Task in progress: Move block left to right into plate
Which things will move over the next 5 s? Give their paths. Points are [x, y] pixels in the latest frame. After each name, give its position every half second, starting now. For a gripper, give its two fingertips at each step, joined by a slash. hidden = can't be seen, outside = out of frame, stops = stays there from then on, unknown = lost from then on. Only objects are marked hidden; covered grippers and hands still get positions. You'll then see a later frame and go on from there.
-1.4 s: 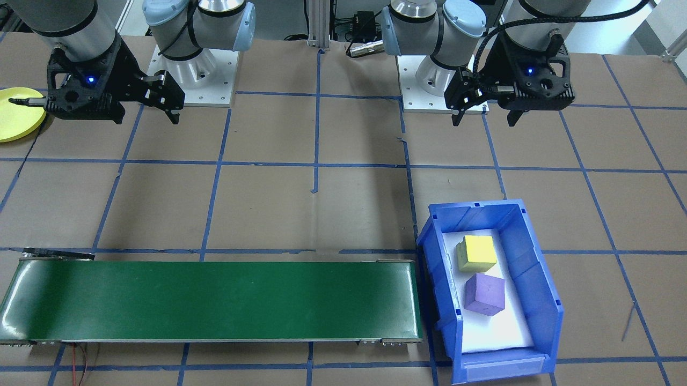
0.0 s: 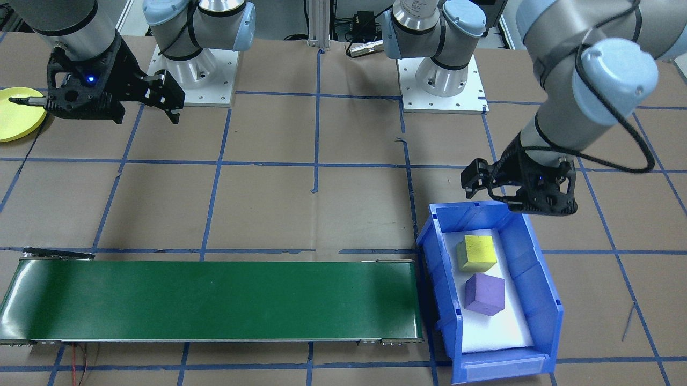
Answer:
yellow block: [478, 253] [478, 253] [478, 253] [483, 256] [493, 261] [446, 271] [389, 281] [373, 282] [360, 282] [343, 282] [325, 282]
left gripper: [175, 123]/[118, 122] [175, 123]/[118, 122] [175, 123]/[118, 122] [175, 124]/[118, 123] [176, 124]/[119, 123] [175, 125]/[118, 124] [173, 125]/[116, 124] [180, 145]/[125, 147] [187, 167]/[135, 171] [202, 206]/[153, 211] [220, 253]/[174, 256]
right gripper: [469, 197]/[517, 208] [465, 219]/[510, 228] [461, 240]/[503, 249] [467, 252]/[504, 260] [481, 253]/[514, 263] [431, 261]/[466, 270] [371, 270]/[410, 278] [373, 276]/[415, 283] [380, 282]/[425, 288] [409, 289]/[453, 294] [446, 297]/[488, 300]

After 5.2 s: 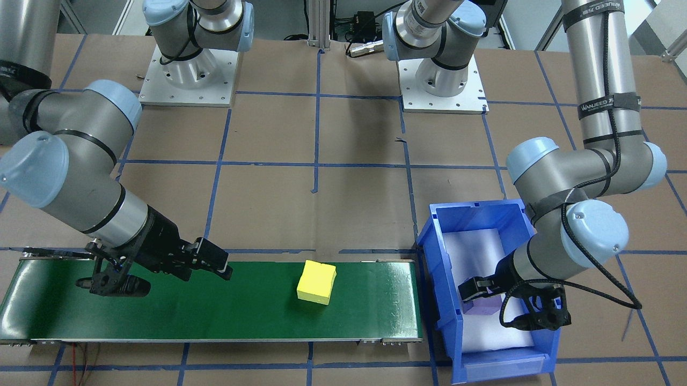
yellow block: [316, 282] [298, 282] [281, 282] [263, 283] [248, 283] [233, 284] [216, 284] [198, 283] [179, 283] hidden hidden
purple block: [481, 296] [490, 291] [496, 286] [443, 271] [410, 272] [385, 281] [365, 285] [348, 283] [332, 282] [314, 282] [297, 282]
left gripper: [229, 276]/[185, 278] [234, 278]/[192, 278] [239, 281]/[199, 279] [245, 283]/[207, 279] [246, 285]/[208, 280] [244, 287]/[207, 281] [235, 288]/[196, 282] [216, 287]/[175, 283] [198, 286]/[153, 283] outside outside
right gripper: [464, 300]/[505, 303] [474, 290]/[515, 295] [479, 280]/[520, 285] [426, 263]/[467, 272] [395, 261]/[435, 273] [373, 267]/[411, 280] [381, 245]/[423, 255] [421, 191]/[471, 197] [460, 138]/[520, 139] [458, 130]/[516, 132] [455, 122]/[512, 125]

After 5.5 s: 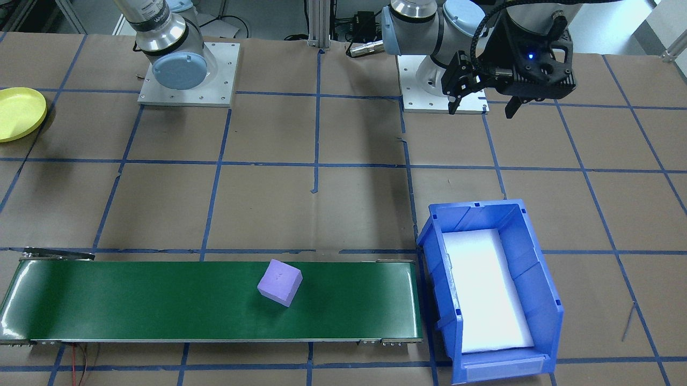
purple block: [279, 282] [262, 282] [245, 282] [227, 282] [210, 282] [193, 282] [176, 282] [165, 285] [154, 288] [148, 289] hidden
left gripper: outside outside outside outside [70, 224]/[14, 231] [126, 242]/[77, 244] [183, 260]/[141, 257] [181, 271]/[138, 266] [174, 281]/[132, 275] [171, 286]/[128, 280] outside

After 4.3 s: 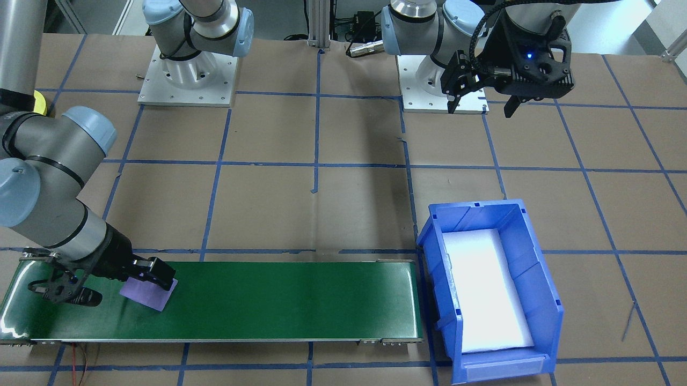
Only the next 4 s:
left gripper: [171, 286]/[128, 280] outside outside outside outside outside [75, 191]/[9, 196] [122, 177]/[59, 179] [194, 157]/[136, 154]

